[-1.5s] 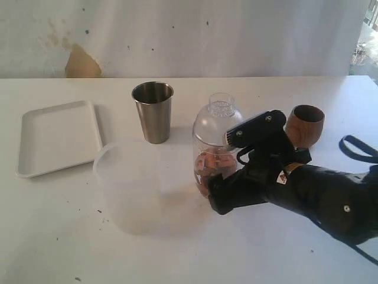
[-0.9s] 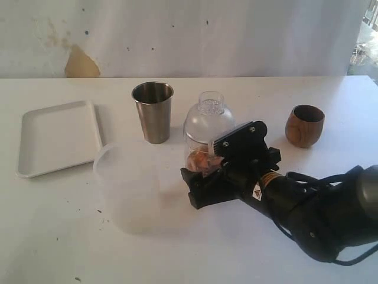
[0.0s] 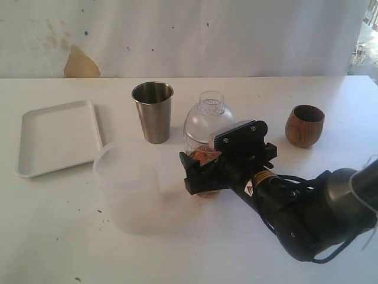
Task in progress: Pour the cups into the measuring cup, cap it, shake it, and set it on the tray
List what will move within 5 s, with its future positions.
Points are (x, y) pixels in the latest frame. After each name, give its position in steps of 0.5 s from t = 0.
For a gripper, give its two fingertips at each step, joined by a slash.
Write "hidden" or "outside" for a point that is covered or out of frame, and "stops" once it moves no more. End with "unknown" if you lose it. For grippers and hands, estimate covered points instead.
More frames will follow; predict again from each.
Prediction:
clear plastic shaker measuring cup: (210, 143) (210, 142) (211, 140) (212, 138) (221, 120) (242, 101) (237, 94) (245, 82) (228, 87) (224, 88) (210, 104)
robot's right gripper: (180, 158)/(227, 139) (180, 157)/(226, 138) (183, 156)/(222, 140) (185, 153)/(224, 135) (193, 132)/(235, 113) (212, 114)/(255, 100) (188, 116)/(231, 94) (205, 95)/(252, 81) (192, 107)/(239, 84) (193, 107)/(240, 82) (189, 138)/(226, 104)

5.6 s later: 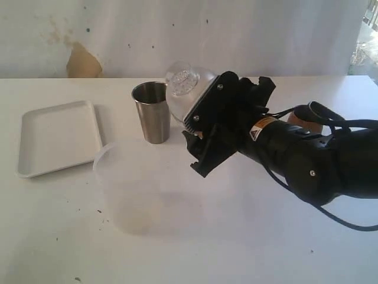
clear plastic shaker measuring cup: (201, 107) (190, 96) (186, 105) (185, 103) (184, 102) (183, 101) (183, 97) (180, 93) (180, 86) (177, 83) (177, 79)
robot's right gripper: (187, 132)/(218, 93) (177, 123)/(205, 82) (179, 130)/(199, 86) (185, 123)/(196, 74) (187, 126)/(195, 80) (188, 122)/(188, 76) (190, 112)/(185, 66) (187, 107)/(176, 63) (189, 99)/(174, 57) (186, 95)/(168, 54) (187, 92)/(166, 53)

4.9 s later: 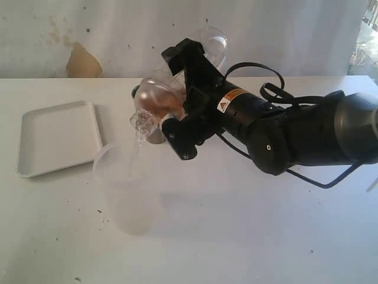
clear plastic shaker measuring cup: (177, 80) (178, 77) (176, 72) (174, 68) (172, 66) (170, 66) (170, 65) (169, 63) (167, 60) (162, 59) (157, 60)
robot's right gripper: (186, 92)/(167, 52) (187, 87)/(165, 48) (186, 81)/(164, 43) (183, 74)/(159, 37) (181, 74)/(157, 38) (179, 74)/(154, 38) (179, 74)/(154, 38) (179, 71)/(154, 34) (176, 67)/(151, 31) (169, 62)/(142, 28) (165, 63)/(136, 30)

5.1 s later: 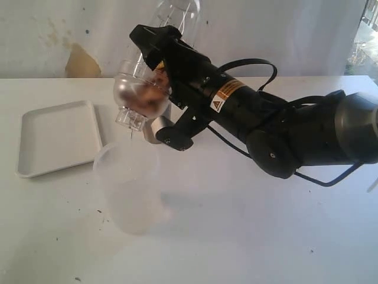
clear plastic shaker measuring cup: (157, 60) (155, 63) (153, 63) (156, 68) (156, 69) (158, 69) (162, 73) (164, 75) (165, 78) (183, 59) (218, 31)
robot's right gripper: (165, 63)/(136, 30) (162, 64)/(132, 33) (161, 66)/(131, 36) (163, 71)/(133, 41) (165, 72)/(136, 42) (165, 71)/(138, 38) (169, 75)/(144, 41) (172, 81)/(146, 47) (173, 83)/(148, 49) (173, 84)/(153, 46) (200, 52)/(242, 38)

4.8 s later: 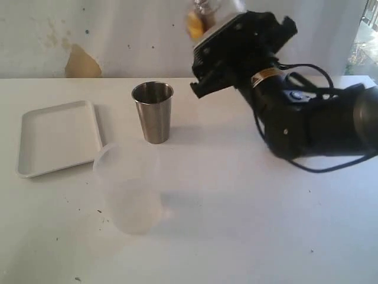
clear plastic shaker measuring cup: (219, 21) (216, 52) (214, 84) (213, 101) (214, 101) (215, 101) (216, 102) (219, 103) stops
robot's right gripper: (197, 49)/(240, 16) (199, 63)/(237, 52) (194, 91)/(227, 79) (191, 108)/(222, 95) (194, 110)/(227, 98) (194, 111)/(229, 96) (200, 103)/(239, 87) (204, 99)/(247, 81) (226, 57)/(281, 42) (326, 44)/(327, 44) outside

